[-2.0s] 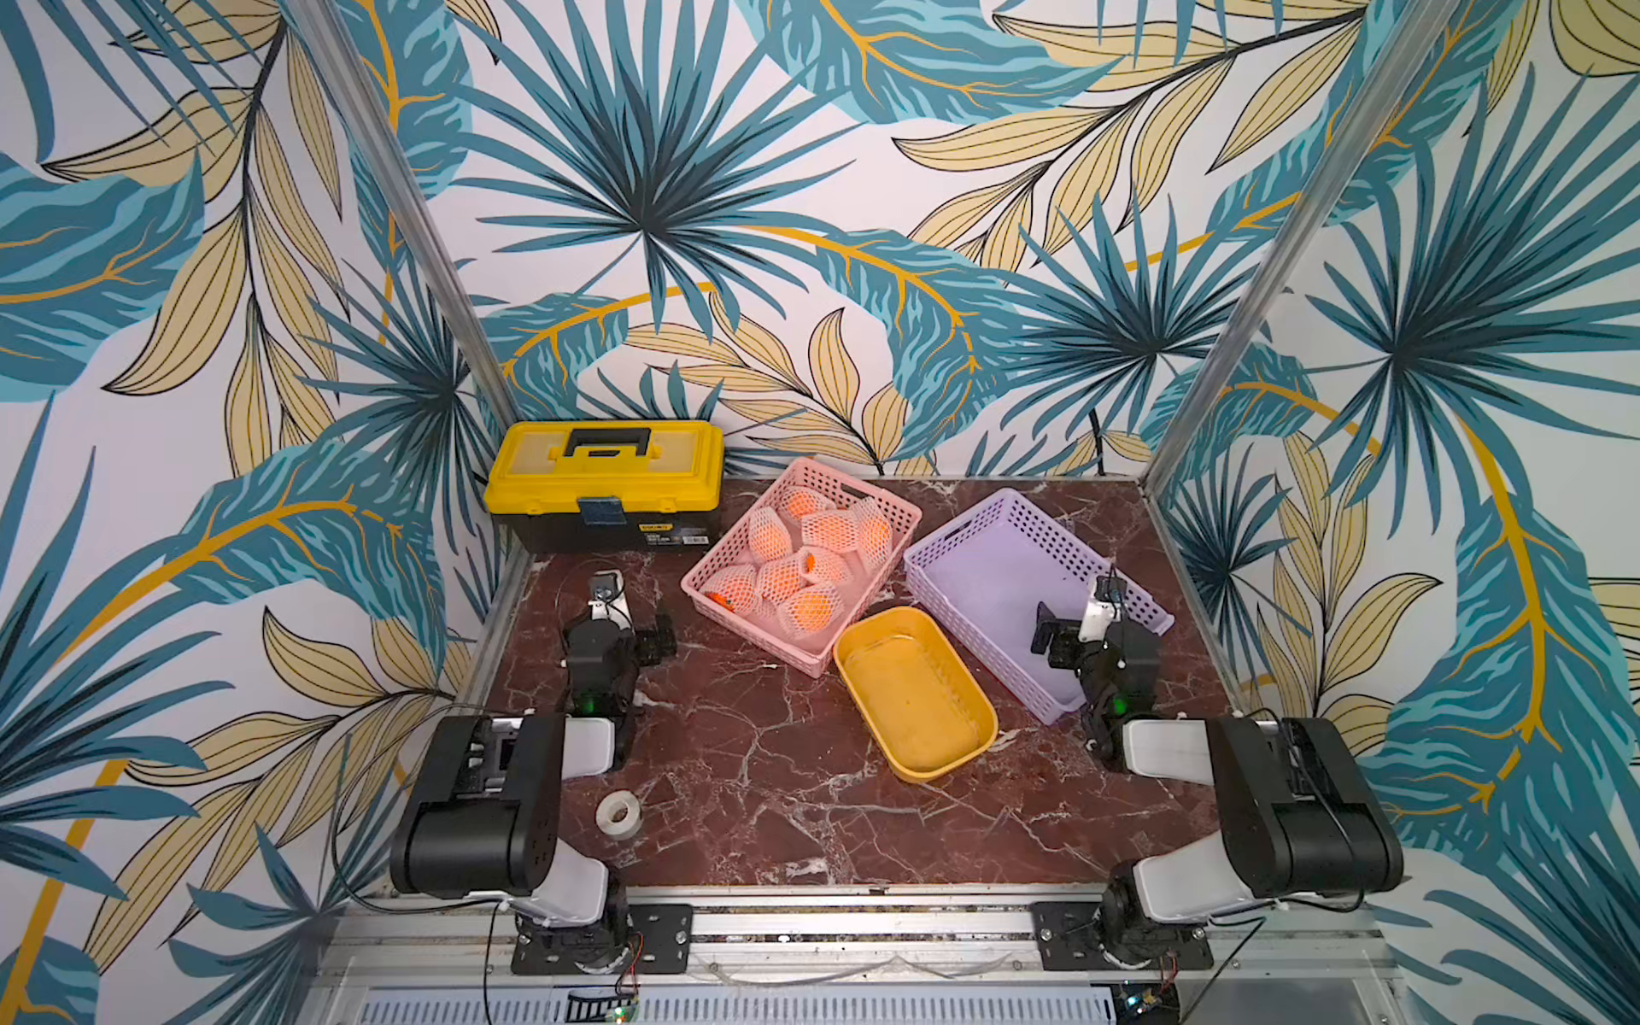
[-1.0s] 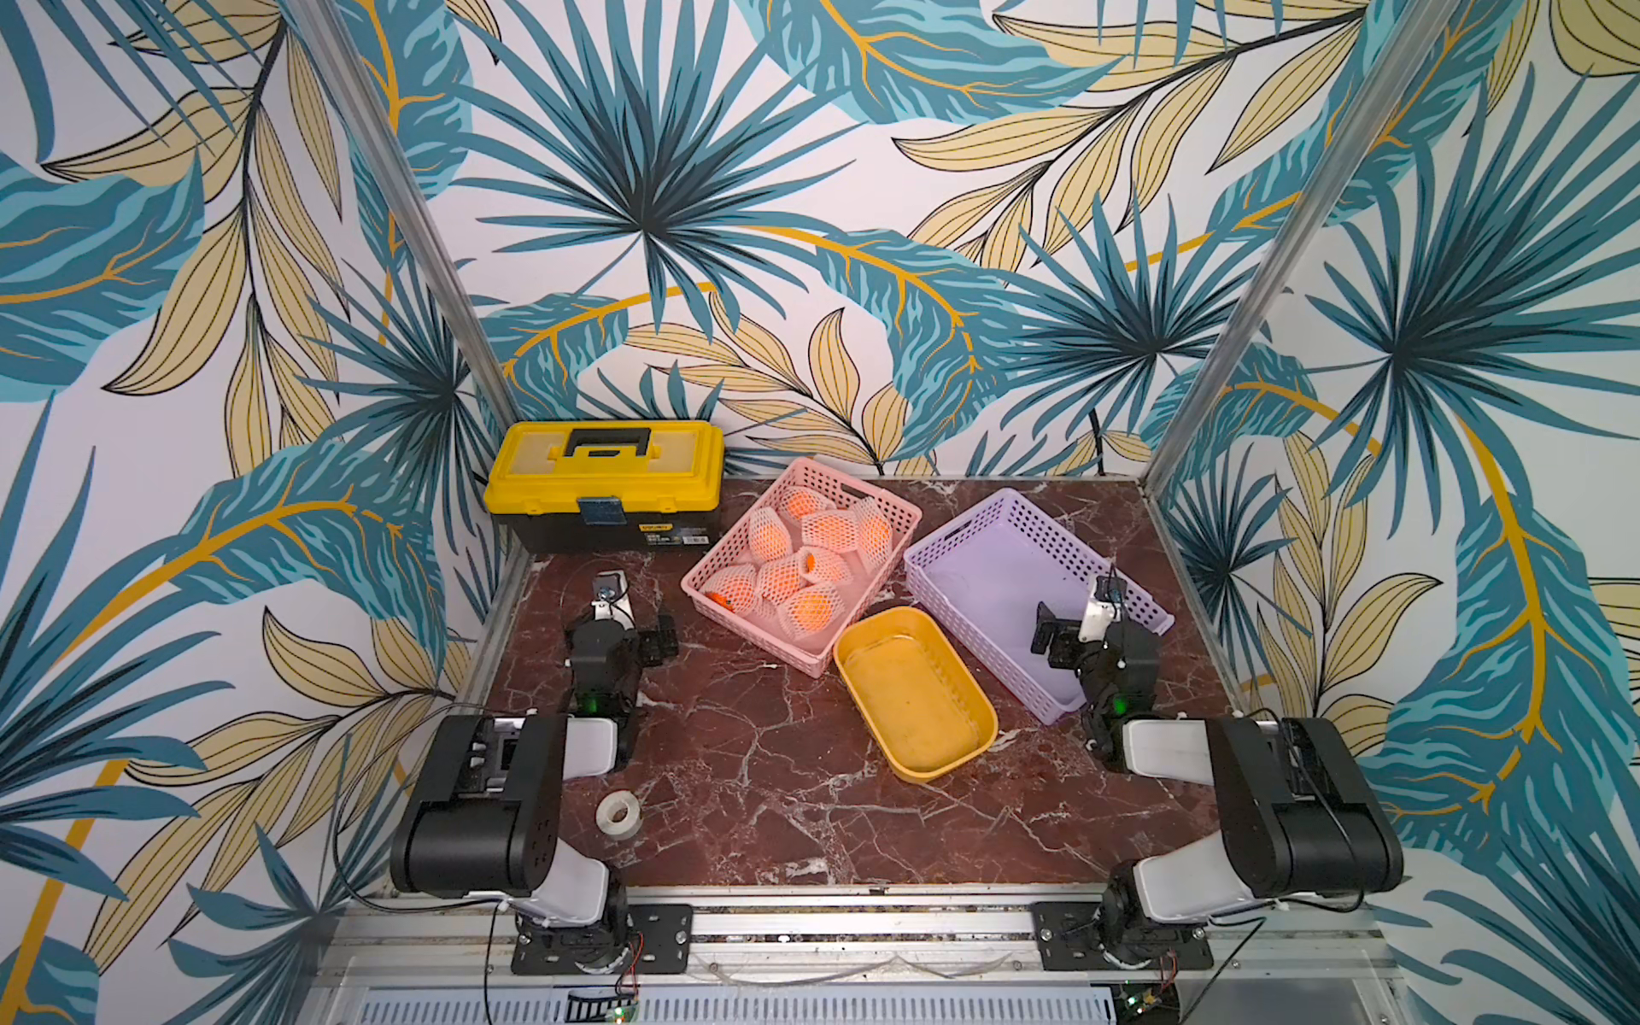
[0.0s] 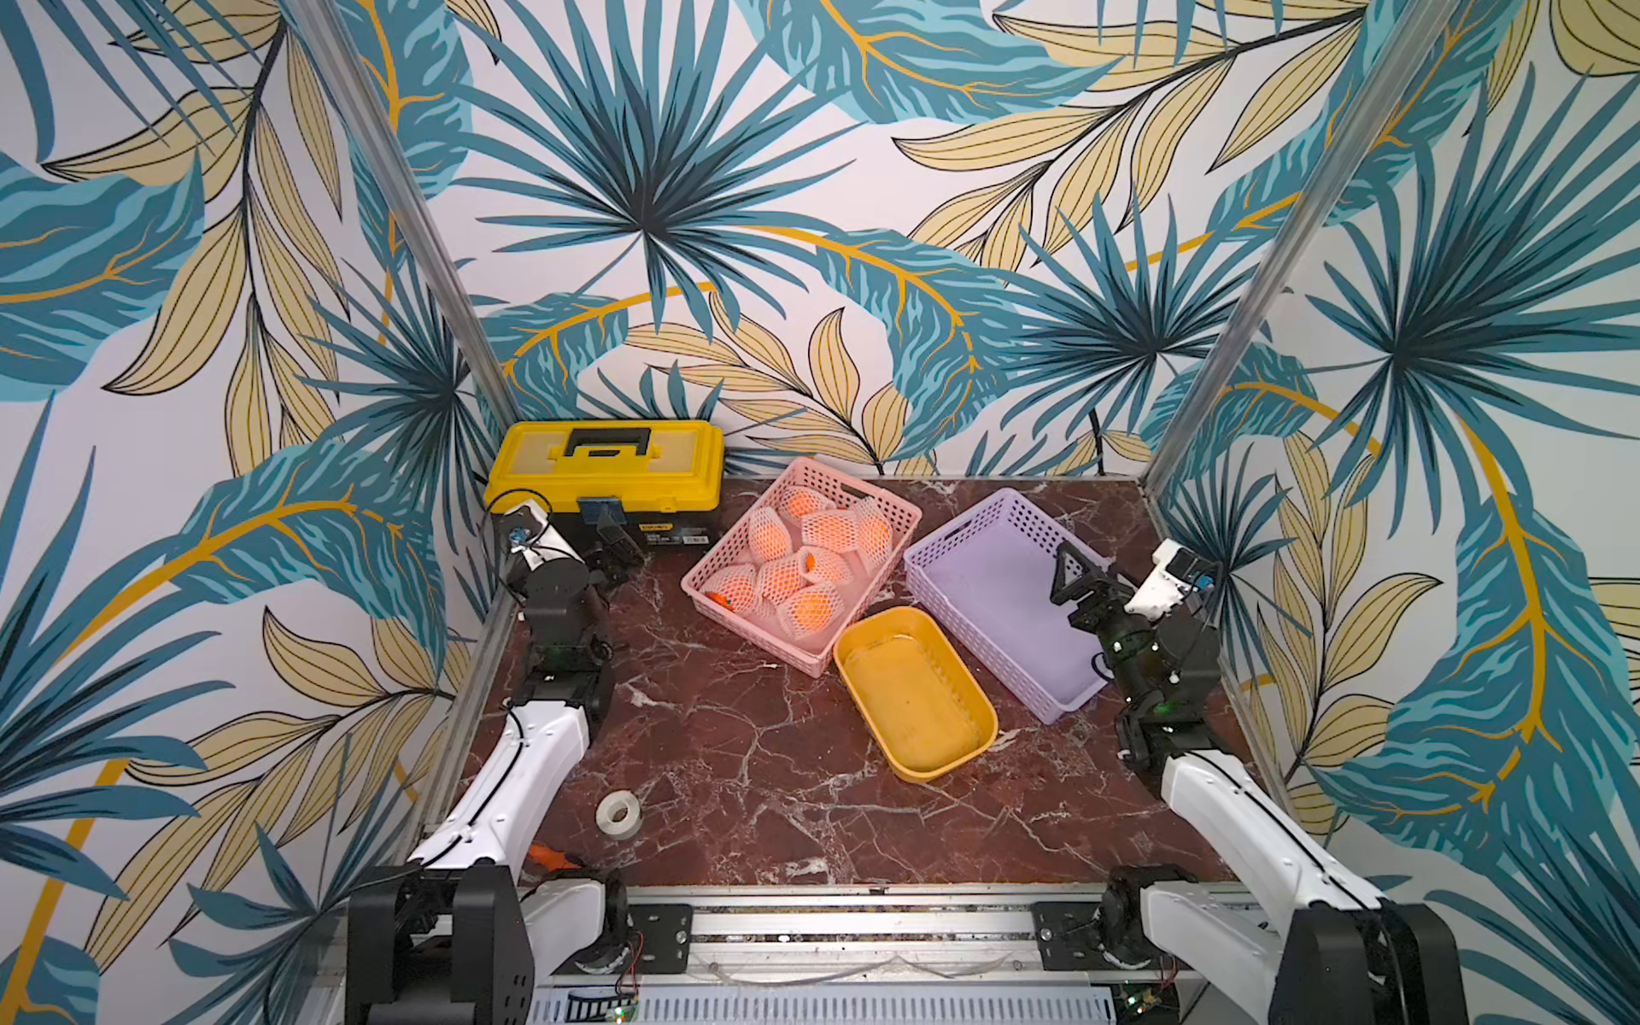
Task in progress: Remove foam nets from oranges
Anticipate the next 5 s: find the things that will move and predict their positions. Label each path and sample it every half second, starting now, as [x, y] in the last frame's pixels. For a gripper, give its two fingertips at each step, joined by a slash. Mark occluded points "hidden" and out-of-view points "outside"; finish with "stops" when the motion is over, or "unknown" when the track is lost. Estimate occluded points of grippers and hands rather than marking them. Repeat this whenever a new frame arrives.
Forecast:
orange: [810, 610] [810, 610] [810, 610] [810, 610] [810, 610] [810, 610] hidden hidden [797, 666] hidden hidden
white foam net: [810, 610] [810, 610] [810, 610] [810, 610] [810, 610] [810, 610] hidden hidden [799, 664] hidden hidden
left gripper: [615, 518]/[641, 561] [713, 515]/[733, 550] [852, 542]/[842, 576] [838, 570]/[825, 603] [843, 588]/[822, 618] [833, 607]/[811, 630] [829, 599]/[810, 625] [813, 627]/[789, 641] [819, 702]/[784, 688] [828, 745]/[795, 728] [798, 718]/[767, 719]
right gripper: [1063, 546]/[1053, 597] [938, 560]/[947, 607] [912, 612]/[915, 653] [912, 610]/[917, 653] [912, 610]/[917, 653] [912, 610]/[917, 653] [911, 611]/[917, 654] [900, 612]/[910, 656] [884, 625]/[899, 668] [867, 653]/[886, 697] [833, 680]/[850, 725]

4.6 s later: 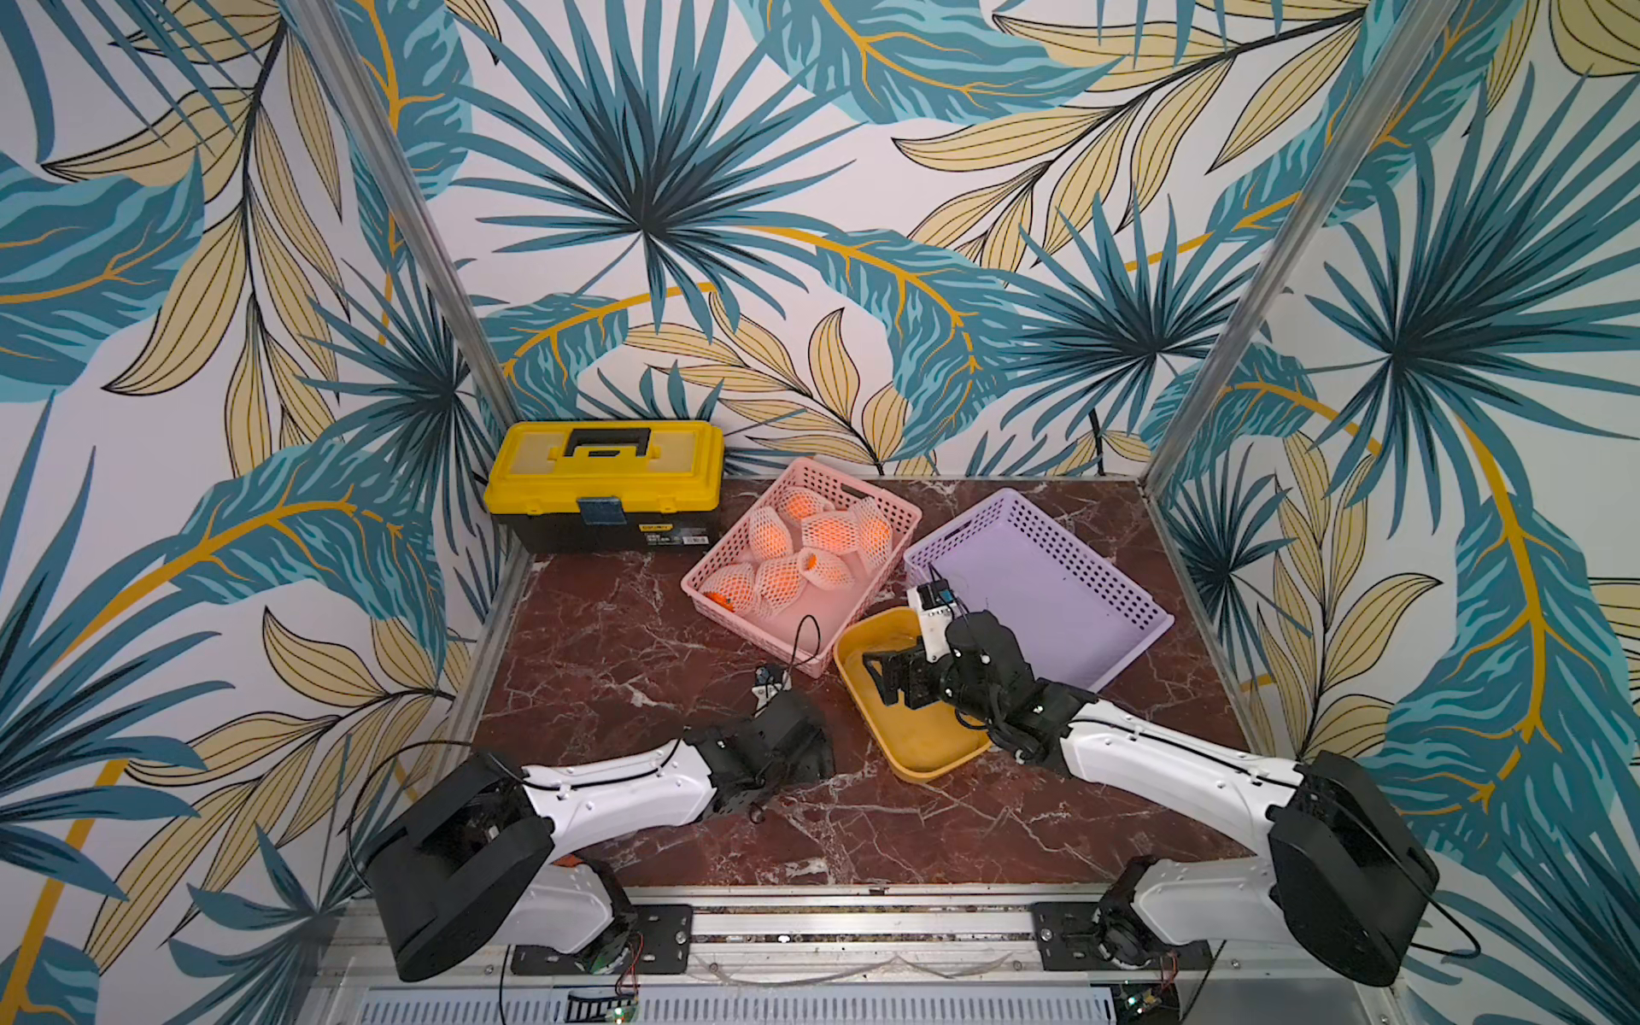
orange: hidden hidden hidden [761, 743] [760, 742] [763, 727] [770, 704] stops
white foam net: hidden hidden hidden [761, 743] [760, 743] [763, 731] [770, 708] stops
left gripper: [830, 753]/[797, 735] [791, 710]/[761, 716] [752, 667]/[724, 696] [724, 659]/[696, 707] [720, 704]/[691, 757] [732, 728]/[704, 780] [747, 713]/[725, 772] [749, 701]/[735, 762] [744, 704]/[733, 759] [741, 705]/[730, 754] [743, 696]/[731, 744]
right gripper: [864, 659]/[884, 702] [826, 685]/[843, 730] [789, 711]/[802, 757] [766, 728]/[775, 774] [770, 728]/[775, 771] [780, 722]/[780, 752] [783, 708]/[784, 723] [779, 705]/[781, 716] [776, 709]/[779, 720] [778, 712]/[781, 723] [787, 715]/[789, 731]

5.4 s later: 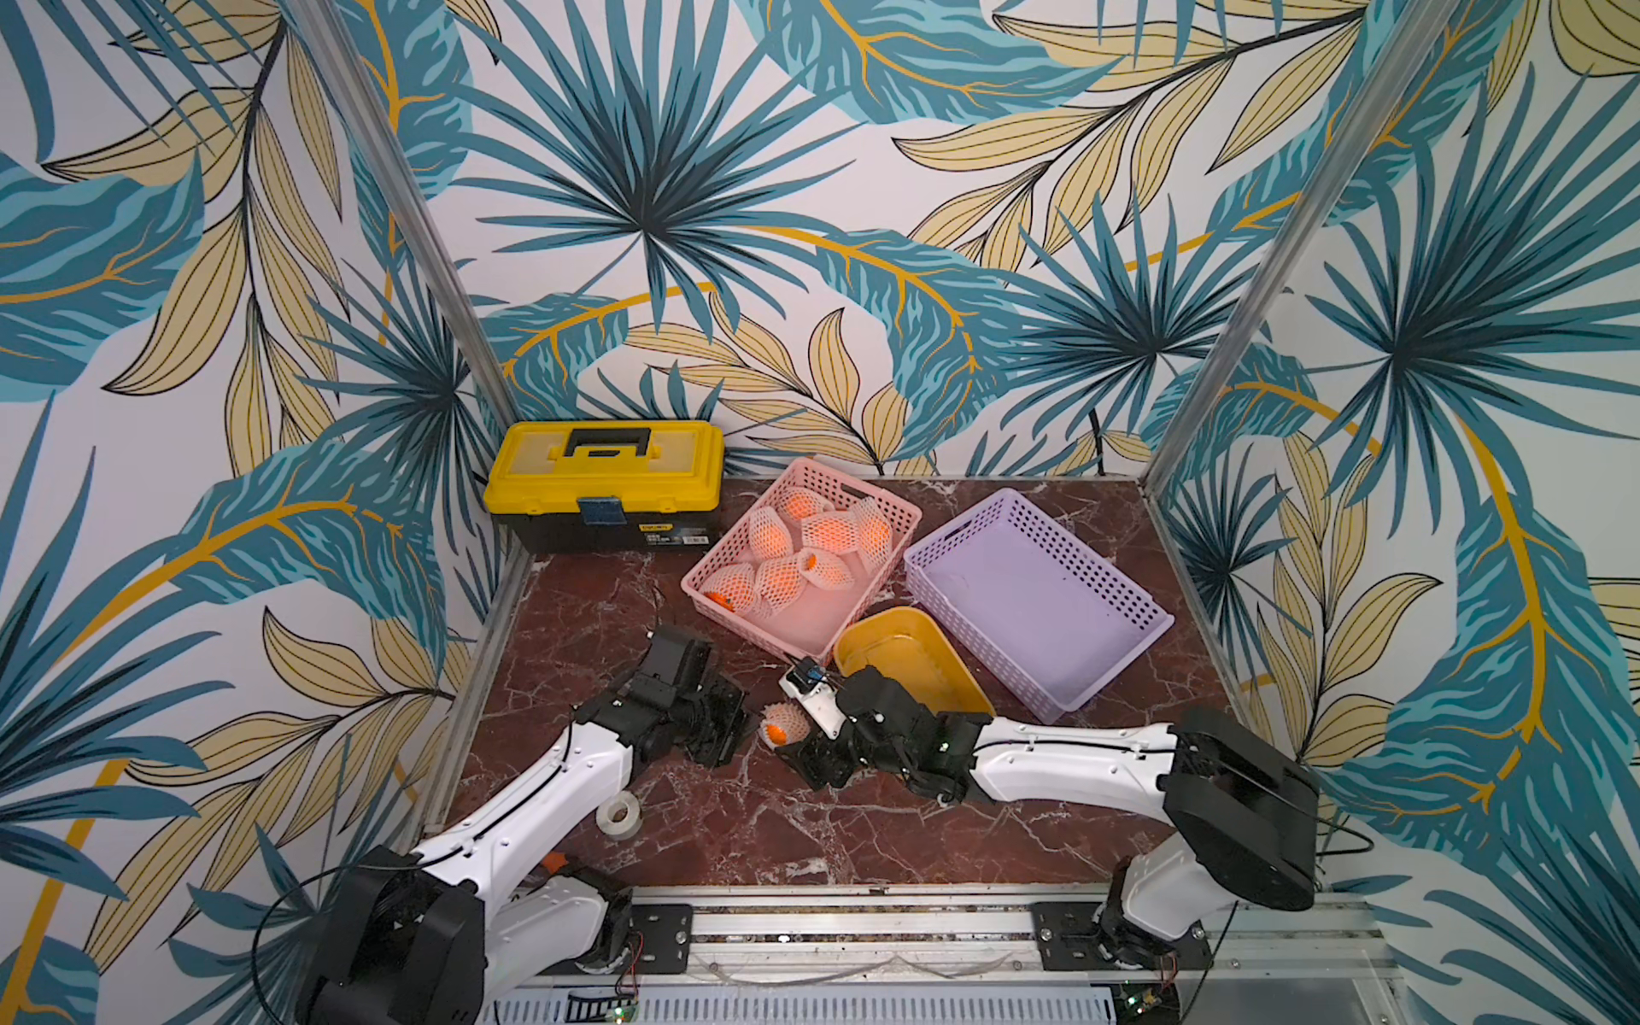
white foam net: [784, 725] [782, 722] [782, 719] [781, 719] [779, 724] [786, 724] [818, 708] [902, 660] [925, 659] [914, 673] [904, 687]
left gripper: [746, 702]/[733, 751] [755, 702]/[738, 753] [761, 696]/[742, 757] [764, 687]/[744, 760] [768, 687]/[750, 755] [764, 678]/[750, 749] [758, 648]/[757, 714] [758, 599]/[779, 633] [756, 642]/[759, 685] [748, 648]/[752, 690] [739, 654]/[744, 695]
right gripper: [787, 730]/[789, 753] [783, 725]/[786, 750] [783, 722]/[785, 746] [783, 720]/[786, 742] [780, 720]/[782, 737] [786, 720]/[789, 734] [818, 704]/[824, 718] [904, 652]/[911, 666] [922, 646]/[929, 661] [900, 645]/[915, 673] [877, 644]/[900, 685]

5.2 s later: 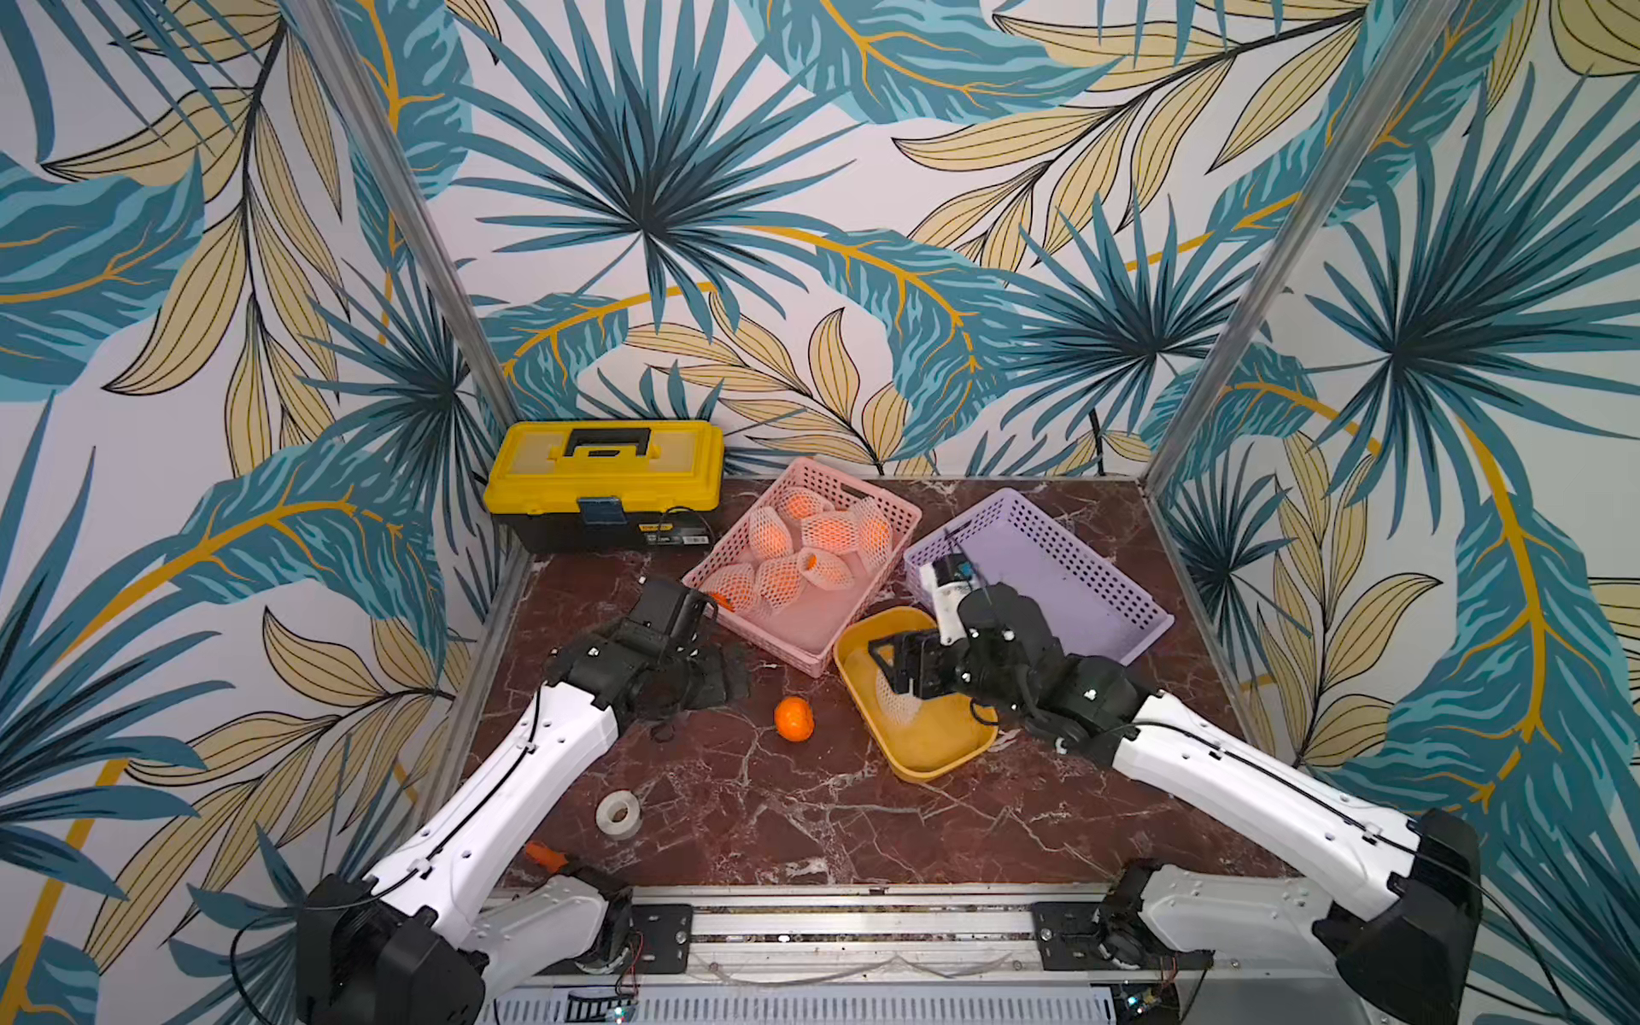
orange: [794, 720] hidden hidden hidden hidden [989, 553] [971, 562] [949, 574] stops
left gripper: [735, 656]/[741, 697] [695, 630]/[708, 671] [655, 602]/[675, 643] [643, 594]/[666, 635] [647, 593]/[670, 634] [668, 592]/[688, 633] [689, 592]/[707, 631] [708, 589]/[726, 625] [741, 561]/[755, 596] [750, 564]/[743, 590] [759, 567]/[731, 583]
right gripper: [869, 643]/[894, 689] [817, 677]/[831, 720] [777, 697]/[776, 736] [763, 702]/[757, 739] [790, 698]/[789, 736] [932, 585]/[936, 623] [980, 534]/[992, 574] [973, 527]/[993, 571] [984, 526]/[1003, 570] [934, 568]/[957, 611] [883, 609]/[911, 652]

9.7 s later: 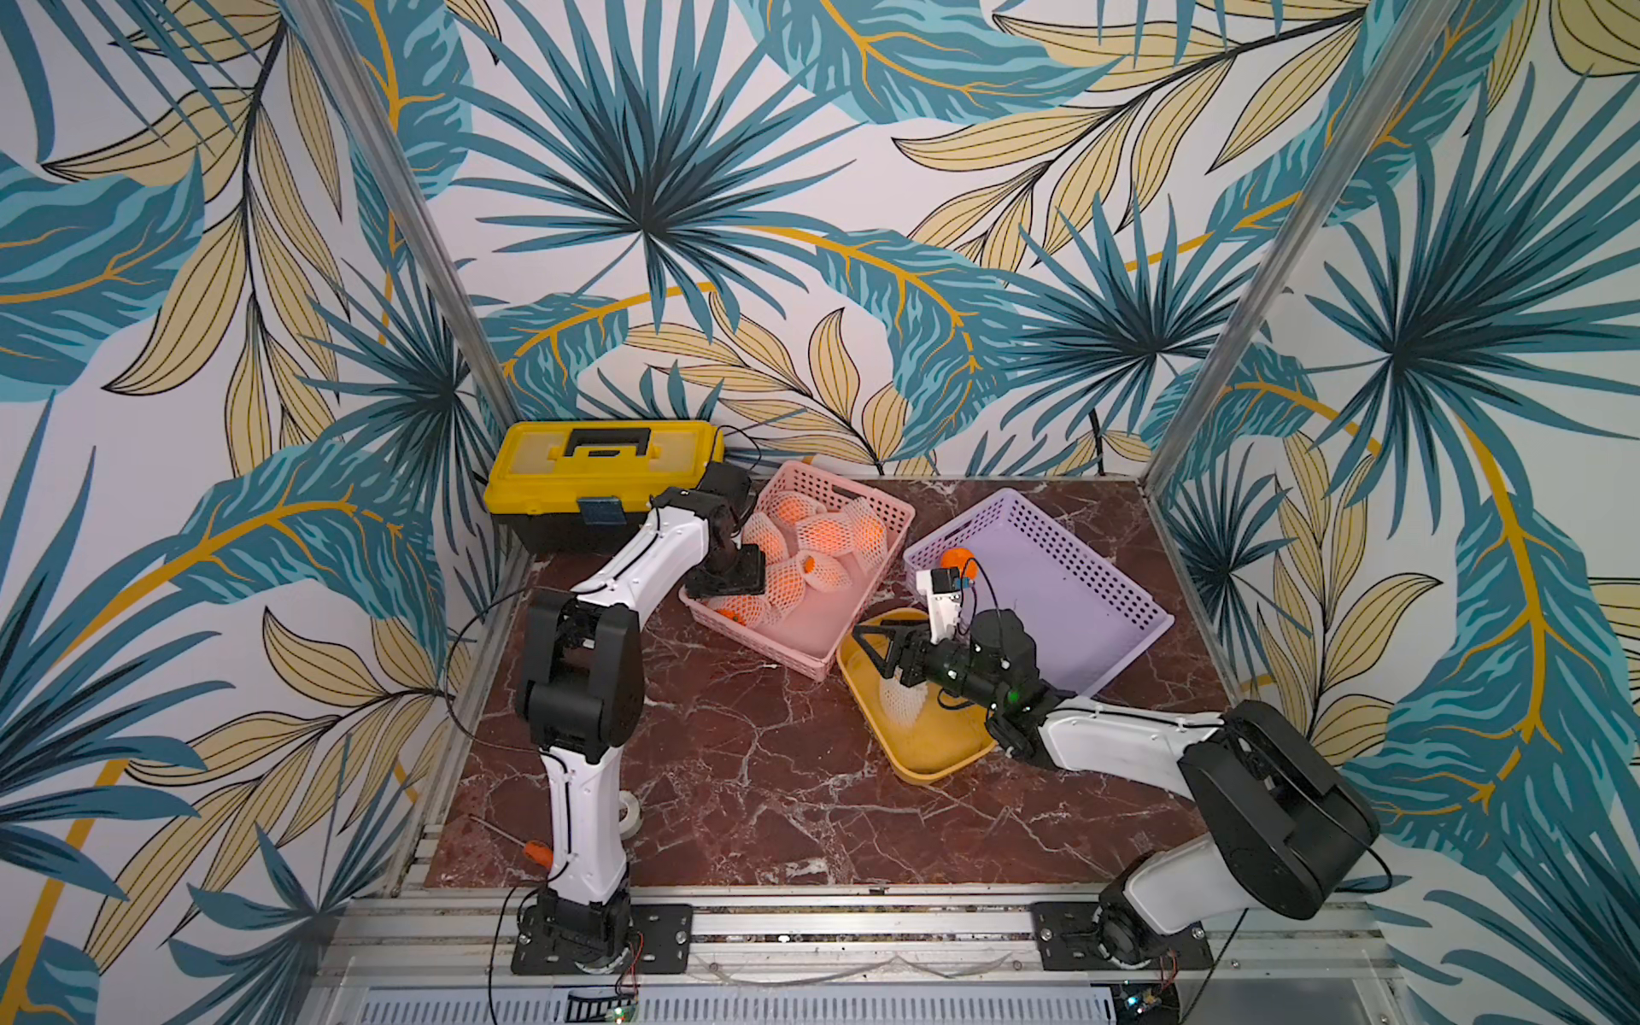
orange in white foam net: [733, 605] [733, 607] [733, 607] [733, 607] [735, 608] [735, 609] [735, 611] [736, 612] [735, 609] [726, 601] [758, 654]
left gripper: [758, 587]/[710, 592] [758, 598]/[712, 601] [755, 601]/[711, 604] [752, 598]/[708, 600] [759, 600]/[713, 603] [760, 604]/[715, 605] [761, 608]/[716, 608] [762, 609]/[718, 610] [760, 604]/[717, 607] [750, 596]/[709, 600] [775, 646]/[736, 656]

